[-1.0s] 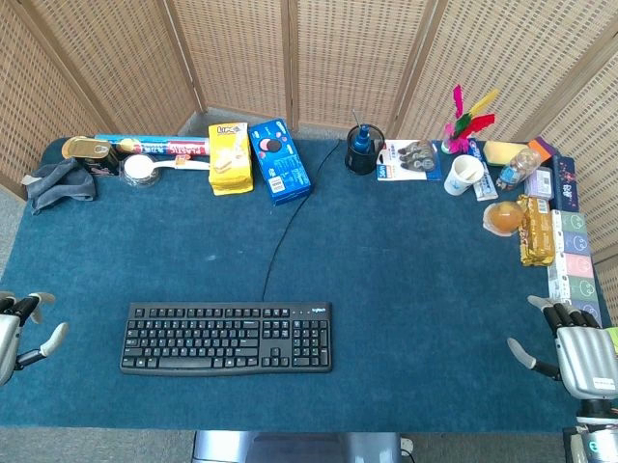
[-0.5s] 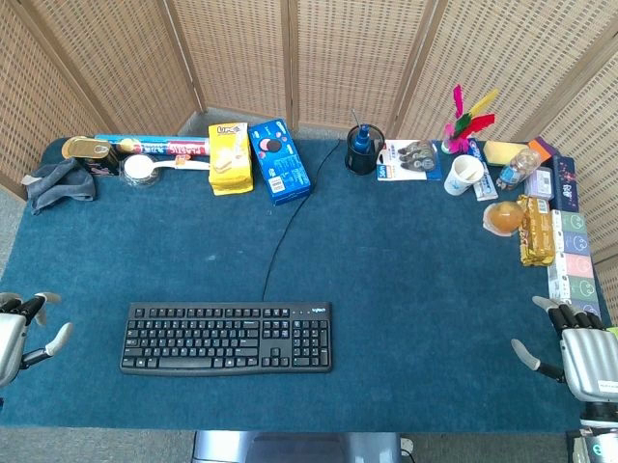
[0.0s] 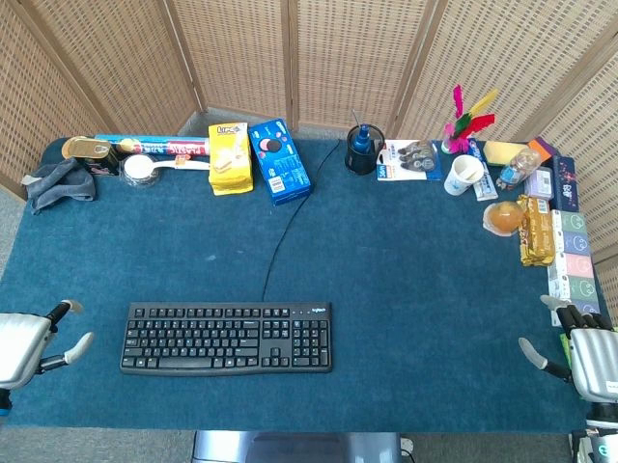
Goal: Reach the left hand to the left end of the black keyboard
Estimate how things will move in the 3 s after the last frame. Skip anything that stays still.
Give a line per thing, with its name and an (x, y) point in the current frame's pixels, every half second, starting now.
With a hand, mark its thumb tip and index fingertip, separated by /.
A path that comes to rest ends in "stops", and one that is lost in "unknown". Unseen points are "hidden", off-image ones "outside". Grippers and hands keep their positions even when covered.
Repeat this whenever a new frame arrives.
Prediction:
left robot hand: (92, 334)/(81, 309) (122, 345)/(115, 305) (152, 355)/(149, 313) (169, 361)/(167, 322) (175, 366)/(172, 330) (176, 366)/(173, 331) (159, 351)/(155, 309)
right robot hand: (520, 339)/(541, 297) (524, 339)/(546, 298) (529, 342)/(551, 302) (532, 343)/(554, 304) stops

